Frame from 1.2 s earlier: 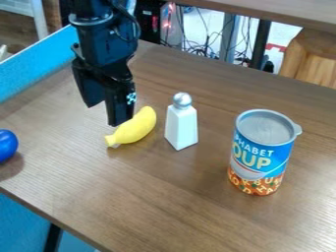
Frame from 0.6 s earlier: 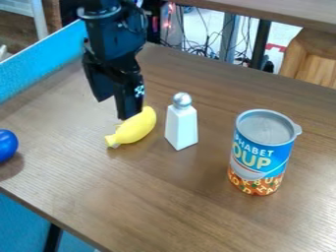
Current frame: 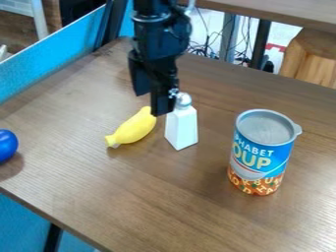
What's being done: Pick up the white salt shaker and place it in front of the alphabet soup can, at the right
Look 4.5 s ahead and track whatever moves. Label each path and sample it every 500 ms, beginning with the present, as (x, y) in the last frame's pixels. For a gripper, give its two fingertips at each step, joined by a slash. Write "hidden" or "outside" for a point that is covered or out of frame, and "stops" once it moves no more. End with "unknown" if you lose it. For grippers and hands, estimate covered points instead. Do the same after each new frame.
white salt shaker: (182, 123) (182, 123) (184, 121) (180, 122) (162, 136) (160, 159) (231, 206) (271, 231) (290, 240) (290, 240)
black robot gripper: (163, 113)/(144, 93) (179, 116)/(160, 97) (189, 119)/(172, 104) (189, 122)/(173, 107) (171, 135)/(153, 120) (168, 159)/(149, 140) (240, 211)/(222, 182) (284, 239)/(264, 207) (308, 250)/(285, 221) (290, 250)/(260, 228)

